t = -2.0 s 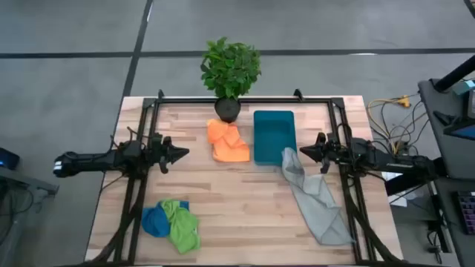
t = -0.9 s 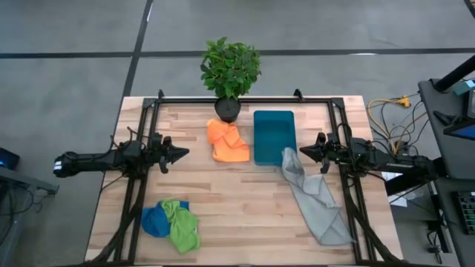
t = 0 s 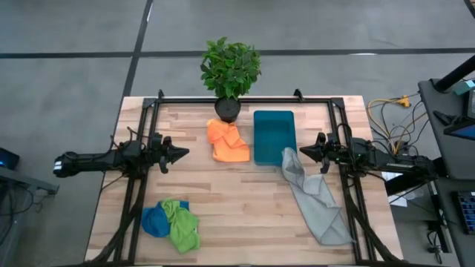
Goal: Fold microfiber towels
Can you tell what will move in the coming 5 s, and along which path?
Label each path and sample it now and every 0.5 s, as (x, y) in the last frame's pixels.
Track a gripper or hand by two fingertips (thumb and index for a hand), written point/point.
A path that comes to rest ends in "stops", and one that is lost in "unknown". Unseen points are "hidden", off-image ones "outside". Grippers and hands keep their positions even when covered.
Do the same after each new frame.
robot's left gripper: (192, 154)/(192, 154) (192, 154)/(192, 154) (192, 154)/(192, 154) (190, 149)/(190, 149) (165, 120)/(165, 120) (153, 108)/(153, 108) (151, 97)/(151, 97) (186, 112)/(186, 112) (209, 124)/(209, 124) (211, 137)/(211, 137) (203, 125)/(208, 131)
robot's right gripper: (299, 149)/(299, 149) (299, 149)/(299, 149) (299, 149)/(299, 149) (300, 143)/(300, 143) (302, 136)/(302, 136) (313, 120)/(313, 120) (350, 96)/(350, 96) (313, 88)/(313, 88) (295, 97)/(295, 97) (293, 101)/(293, 101) (292, 103)/(292, 103)

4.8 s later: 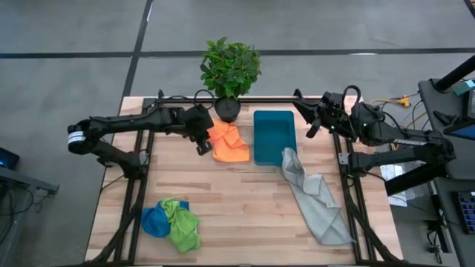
orange microfiber towel: (228, 142) (228, 142) (225, 146) (221, 153) (213, 164) (217, 164) (225, 155) (231, 148) (233, 144) stops
robot's left gripper: (207, 132)/(208, 135) (207, 125)/(213, 132) (210, 127)/(210, 128) (204, 140)/(204, 140) (196, 148)/(196, 148) (206, 136)/(206, 136) (219, 125)/(219, 125) (223, 114)/(223, 114) (226, 115)/(226, 115) (223, 114)/(223, 114) (225, 118)/(225, 118)
robot's right gripper: (292, 103)/(292, 103) (292, 104)/(292, 104) (292, 104)/(292, 104) (277, 107)/(277, 107) (254, 110)/(254, 110) (251, 121)/(251, 120) (236, 134)/(237, 127) (226, 130)/(229, 123) (226, 120)/(231, 115) (230, 117)/(233, 114) (227, 121)/(230, 117)

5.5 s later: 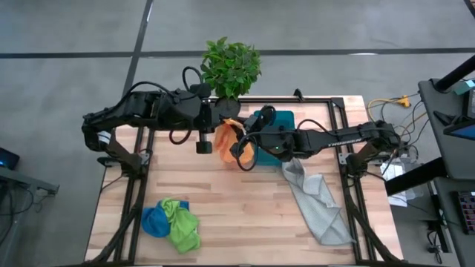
orange microfiber towel: (233, 142) (231, 145) (230, 147) (229, 147) (229, 147) (229, 146) (223, 150) (221, 145) (222, 142) (225, 141) (229, 139)
hand on the left: outside outside outside outside outside outside (18, 58)/(22, 67) (13, 110)/(13, 117) outside outside outside
hand on the right: outside outside outside outside outside outside (114, 10)/(119, 16) (44, 99)/(50, 108) (7, 216)/(9, 233) outside outside
robot's left gripper: (226, 119)/(226, 119) (220, 115)/(220, 115) (220, 119)/(220, 119) (221, 121)/(221, 121) (221, 118)/(221, 118) (217, 121)/(217, 121) (211, 123)/(211, 123) (209, 116)/(209, 116) (214, 114)/(214, 114) (219, 112)/(219, 112) (218, 113)/(218, 113)
robot's right gripper: (230, 122)/(233, 118) (232, 124)/(235, 121) (226, 126)/(231, 119) (223, 127)/(228, 118) (216, 122)/(221, 115) (222, 114)/(228, 109) (215, 121)/(219, 116) (211, 128)/(214, 123) (208, 132)/(210, 127) (209, 126)/(212, 121) (219, 119)/(222, 114)

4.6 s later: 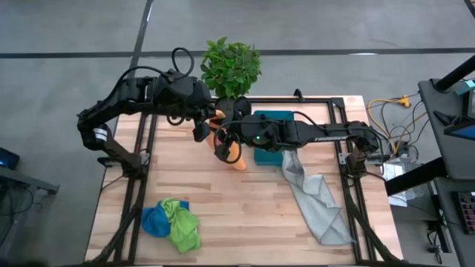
orange microfiber towel: (226, 141) (230, 139) (226, 140) (226, 142) (221, 145) (212, 152) (210, 151) (207, 151) (207, 151) (212, 150) (224, 150)
robot's left gripper: (219, 112)/(219, 112) (216, 114)/(216, 114) (216, 119)/(216, 119) (217, 123)/(217, 123) (216, 123)/(216, 123) (208, 127)/(208, 127) (206, 126)/(206, 126) (203, 125)/(203, 125) (202, 125)/(202, 125) (202, 123)/(202, 123) (202, 121)/(202, 121)
robot's right gripper: (210, 125)/(213, 120) (220, 118)/(224, 114) (223, 116)/(226, 112) (223, 120)/(226, 116) (219, 125)/(221, 121) (211, 142)/(213, 138) (210, 146)/(212, 143) (218, 154)/(219, 151) (228, 162)/(229, 160) (233, 161)/(233, 161) (261, 148)/(261, 148)

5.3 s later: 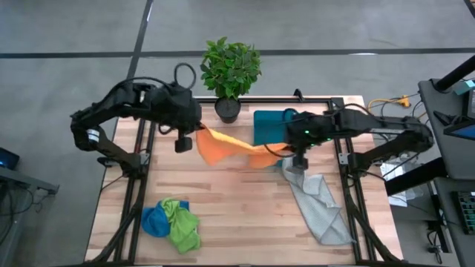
orange microfiber towel: (239, 149) (254, 171) (255, 194) (252, 216) (249, 238) (248, 226) (249, 212) (251, 209) (252, 205) stops
robot's left gripper: (203, 130)/(203, 130) (214, 174)/(214, 174) (199, 212)/(199, 212) (197, 239)/(197, 239) (190, 252)/(190, 252) (206, 207)/(206, 207) (208, 185)/(208, 185) (207, 184)/(207, 184) (207, 175)/(210, 179) (209, 173)/(214, 182) (215, 201)/(215, 201)
robot's right gripper: (283, 148)/(283, 148) (295, 169)/(295, 169) (295, 216)/(295, 216) (294, 245)/(294, 245) (302, 244)/(302, 244) (288, 215)/(288, 215) (282, 194)/(282, 194) (281, 194)/(281, 194) (283, 178)/(284, 178) (284, 176)/(285, 171) (283, 194)/(284, 191)

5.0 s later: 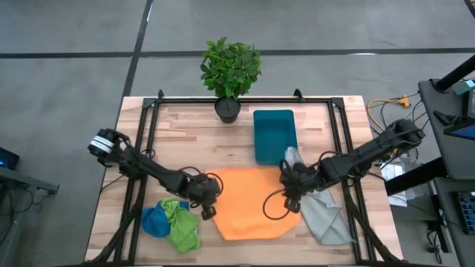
orange microfiber towel: (252, 202) (242, 202) (240, 202) (240, 202) (240, 202) (240, 202) (240, 202) (240, 202) (236, 210) (237, 209) (239, 206)
robot's left gripper: (215, 201)/(215, 201) (203, 194)/(203, 194) (194, 213)/(194, 213) (193, 235)/(193, 235) (193, 235)/(193, 235) (205, 234)/(205, 235) (204, 209)/(204, 218) (205, 217)/(201, 225) (204, 231)/(204, 231) (214, 215)/(214, 215) (221, 200)/(220, 203)
robot's right gripper: (283, 194)/(284, 191) (275, 196)/(276, 192) (250, 211)/(250, 208) (247, 223)/(248, 220) (255, 217)/(256, 214) (266, 216)/(267, 213) (273, 226)/(273, 223) (275, 225)/(275, 222) (279, 223)/(280, 220) stops

